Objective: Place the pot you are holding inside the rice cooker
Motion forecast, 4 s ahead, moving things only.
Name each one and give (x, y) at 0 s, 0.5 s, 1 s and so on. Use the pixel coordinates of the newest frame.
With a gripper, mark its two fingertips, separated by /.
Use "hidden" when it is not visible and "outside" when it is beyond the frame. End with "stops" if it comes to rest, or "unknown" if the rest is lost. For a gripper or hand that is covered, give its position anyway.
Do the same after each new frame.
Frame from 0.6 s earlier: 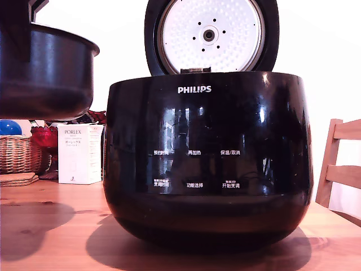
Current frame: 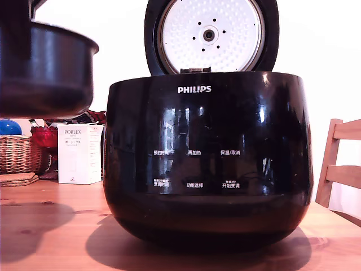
dark metal inner pot: (31, 71) (74, 54) (116, 37) (159, 29) (190, 42) (198, 58) (198, 63) (199, 83) (203, 124)
black robot gripper: (26, 59)/(31, 54) outside outside outside outside (191, 56)/(195, 50) (189, 63)/(194, 57) (191, 67)/(196, 62) (191, 64)/(198, 62)

